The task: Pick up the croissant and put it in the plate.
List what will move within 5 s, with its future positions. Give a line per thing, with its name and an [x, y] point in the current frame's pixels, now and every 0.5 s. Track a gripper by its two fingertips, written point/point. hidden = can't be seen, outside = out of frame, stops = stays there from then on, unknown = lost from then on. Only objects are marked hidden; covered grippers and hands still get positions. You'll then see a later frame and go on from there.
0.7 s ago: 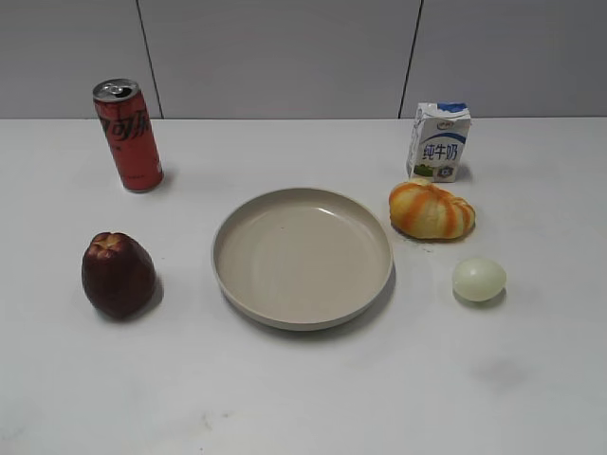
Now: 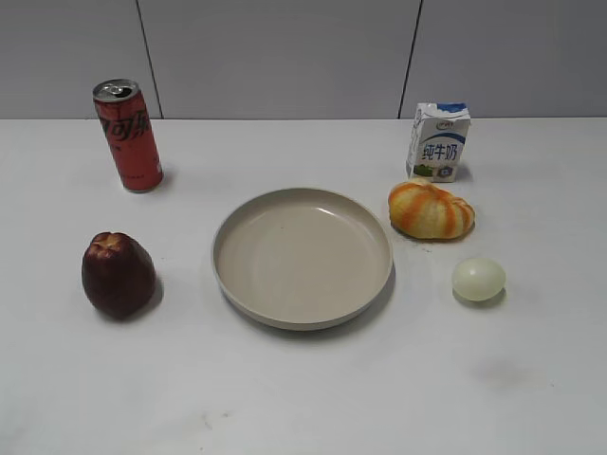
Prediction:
orange-striped croissant: [432, 210] [432, 210] [432, 210] [432, 210] [432, 210] [436, 214] [401, 179] [322, 215] [310, 269] [306, 274] [306, 274]
robot's right gripper: outside outside [533, 125]/[582, 115] [408, 181]/[440, 160] [405, 222]/[433, 201] [419, 222]/[430, 213] [403, 156]/[416, 146] [289, 221]/[302, 208] [280, 259]/[312, 227] [325, 189]/[364, 171] [513, 69]/[563, 67]

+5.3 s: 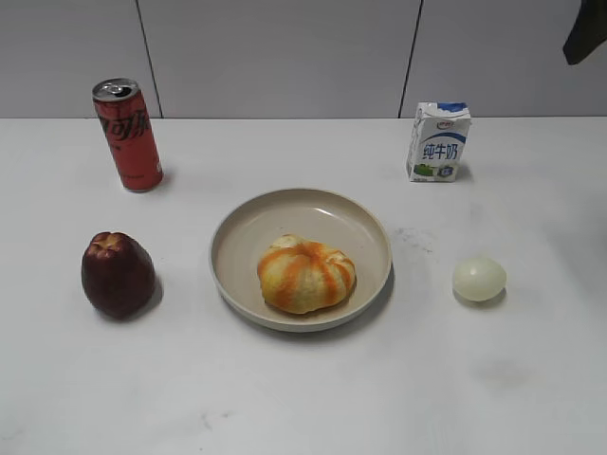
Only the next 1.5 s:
robot's right gripper: [577, 49]/outside outside outside outside

